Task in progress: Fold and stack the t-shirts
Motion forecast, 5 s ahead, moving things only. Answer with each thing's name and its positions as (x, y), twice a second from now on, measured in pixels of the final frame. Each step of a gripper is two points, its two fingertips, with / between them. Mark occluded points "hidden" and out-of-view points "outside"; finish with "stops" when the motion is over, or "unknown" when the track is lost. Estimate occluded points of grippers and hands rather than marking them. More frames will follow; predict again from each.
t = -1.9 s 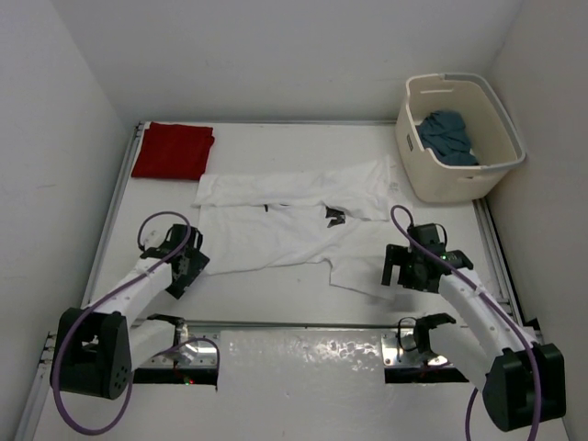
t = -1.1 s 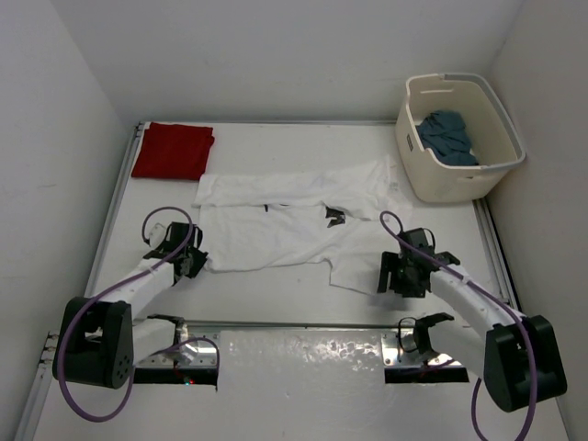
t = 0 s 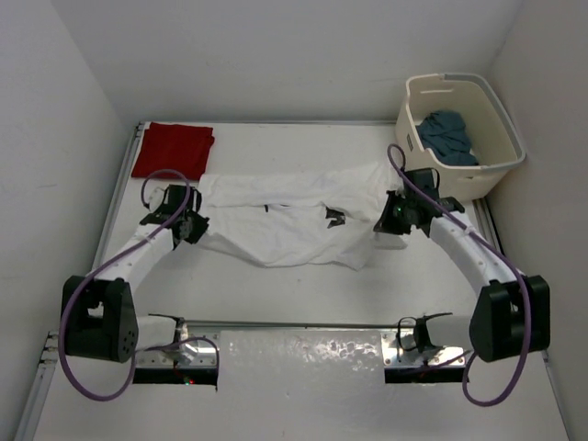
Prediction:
white t-shirt: (303, 213) (303, 203) (304, 199) (303, 198) (303, 198) (303, 198) (303, 198) (303, 198) (302, 200) (296, 207) (290, 217)
robot's left gripper: (203, 230)/(204, 229) (194, 207)/(194, 206) (193, 188)/(193, 187) (192, 195)/(205, 178) (185, 178)/(205, 154) (207, 203)/(229, 183) (205, 207)/(227, 187) (202, 210)/(225, 190) (212, 182)/(238, 167) (215, 234)/(243, 221) (264, 286)/(296, 279)
robot's right gripper: (375, 228)/(376, 229) (373, 187)/(374, 187) (378, 171)/(378, 171) (366, 167)/(379, 174) (346, 170)/(373, 178) (336, 190)/(360, 198) (326, 179)/(350, 188) (317, 154)/(341, 162) (349, 195)/(379, 199) (346, 190)/(374, 194) (305, 159)/(329, 160)

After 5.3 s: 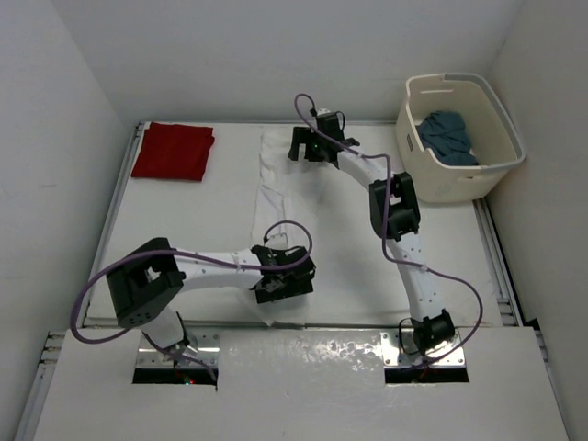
white t-shirt: (287, 223) (285, 229) (285, 231) (286, 227) (290, 215) (294, 204) (294, 204) (294, 205) (292, 207) (293, 213) (294, 201)
robot's left gripper: (272, 299)/(305, 293) (270, 292)/(307, 287) (216, 247)/(245, 228) (210, 239)/(238, 222) (219, 248)/(248, 234) (233, 284)/(262, 274) (254, 282)/(267, 278) (261, 289)/(265, 287) (261, 294)/(262, 293) (259, 298)/(261, 297) (276, 270)/(277, 269)
robot's right gripper: (289, 157)/(314, 157) (290, 166)/(315, 164) (285, 196)/(312, 188) (286, 192)/(314, 188) (294, 160)/(320, 159) (300, 156)/(328, 148) (323, 277)/(349, 277) (310, 275)/(328, 279) (317, 283)/(325, 286) (323, 295)/(323, 296) (315, 272)/(316, 272)

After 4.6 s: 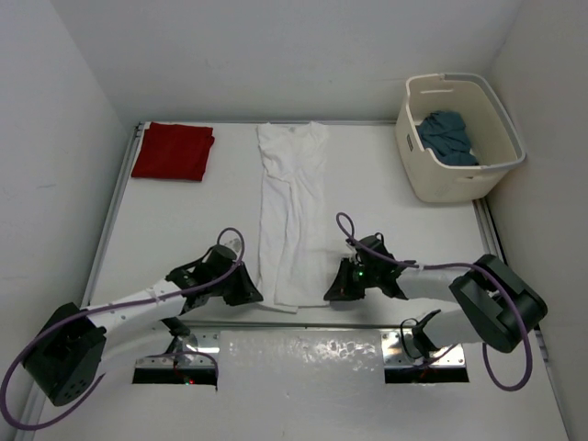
white t-shirt: (293, 214) (294, 199) (294, 187) (294, 179) (293, 178) (293, 178) (293, 178) (293, 178) (293, 179) (294, 180) (299, 192)
robot's left gripper: (261, 299)/(262, 299) (278, 259)/(280, 258) (277, 199)/(279, 198) (275, 174)/(276, 174) (272, 177)/(273, 176) (254, 179)/(279, 165) (244, 198)/(270, 185) (252, 234)/(273, 225) (266, 231)/(267, 231) (265, 229)/(266, 229) (264, 242)/(265, 241)
robot's right gripper: (324, 298)/(325, 298) (313, 256)/(313, 257) (317, 206)/(317, 207) (318, 181)/(318, 181) (317, 177)/(317, 178) (314, 172)/(327, 180) (310, 187)/(334, 194) (307, 222)/(328, 232) (315, 225)/(324, 231) (321, 224)/(324, 226) (329, 245)/(329, 245)

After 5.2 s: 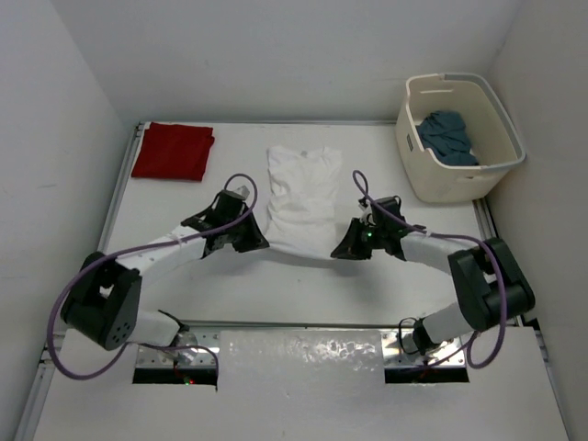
white t-shirt: (303, 201) (304, 192) (299, 183) (303, 174) (309, 169) (312, 165) stops
robot's left gripper: (265, 245)/(267, 244) (269, 207)/(271, 206) (268, 161)/(270, 160) (281, 139)/(283, 138) (293, 132)/(295, 132) (286, 140)/(304, 132) (290, 133)/(313, 123) (292, 176)/(314, 166) (287, 175)/(311, 166) (278, 145)/(304, 138) (272, 170)/(297, 165)
robot's right gripper: (332, 255)/(333, 255) (335, 227)/(336, 227) (333, 178)/(334, 179) (339, 163)/(339, 163) (347, 151)/(348, 151) (342, 140)/(351, 147) (328, 117)/(345, 127) (322, 162)/(334, 178) (328, 164)/(343, 178) (323, 133)/(340, 143) (321, 145)/(336, 157)

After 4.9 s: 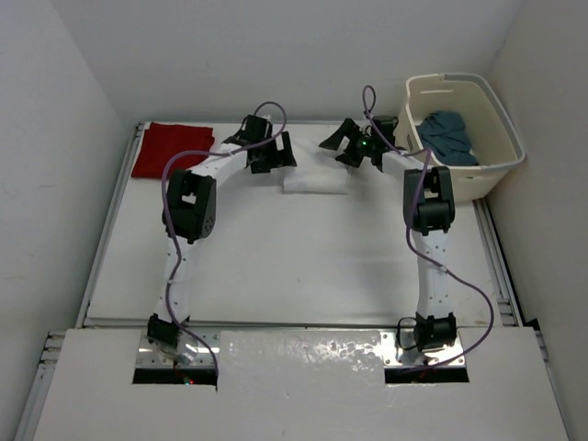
white t-shirt: (315, 166) (315, 166) (309, 165) (292, 163) (257, 160) (220, 150) (198, 143) (190, 136) (177, 139) (174, 146) (169, 148)
robot's left gripper: (271, 170)/(296, 165) (280, 165)/(301, 162) (295, 166)/(297, 166) (277, 162)/(279, 163) (239, 145)/(241, 146) (207, 128)/(209, 129) (193, 125)/(195, 127) (182, 112)/(184, 113) (158, 117)/(160, 118) (150, 125)/(156, 127) (134, 120)/(165, 127)
robot's right gripper: (321, 146)/(336, 158) (323, 138)/(338, 149) (349, 141)/(362, 153) (366, 151)/(381, 163) (370, 160)/(390, 169) (373, 165)/(394, 174) (374, 166)/(396, 175) stops

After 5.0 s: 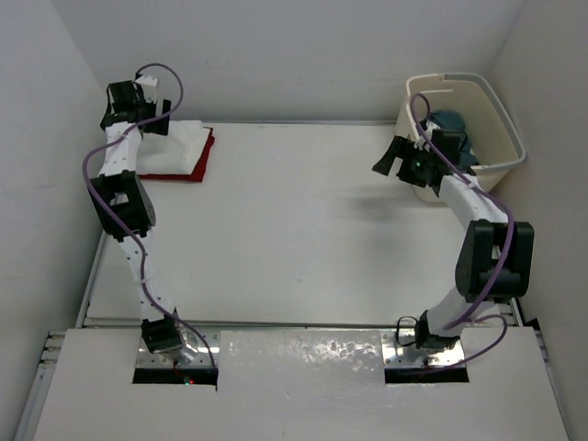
blue t-shirt: (447, 140) (447, 140) (447, 140) (447, 140) (447, 140) (447, 140) (446, 140) (442, 124) (428, 97) (318, 173) (294, 218)
robot's left gripper: (135, 120)/(165, 126) (189, 121)/(222, 120) (220, 182)/(253, 177) (213, 166)/(247, 158) (217, 159)/(251, 153) (216, 151)/(249, 143) (204, 147)/(239, 138) (204, 149)/(239, 140) (202, 154)/(235, 143) (181, 173)/(213, 154) (178, 220)/(208, 199)
robot's right gripper: (374, 168)/(399, 176) (388, 172)/(417, 180) (402, 181)/(437, 185) (451, 100)/(485, 111) (446, 139)/(473, 150) (445, 144)/(464, 155) (447, 152)/(448, 153) (446, 104)/(448, 105) (418, 45)/(420, 45) (323, 111)/(324, 111) (359, 212)/(390, 207)

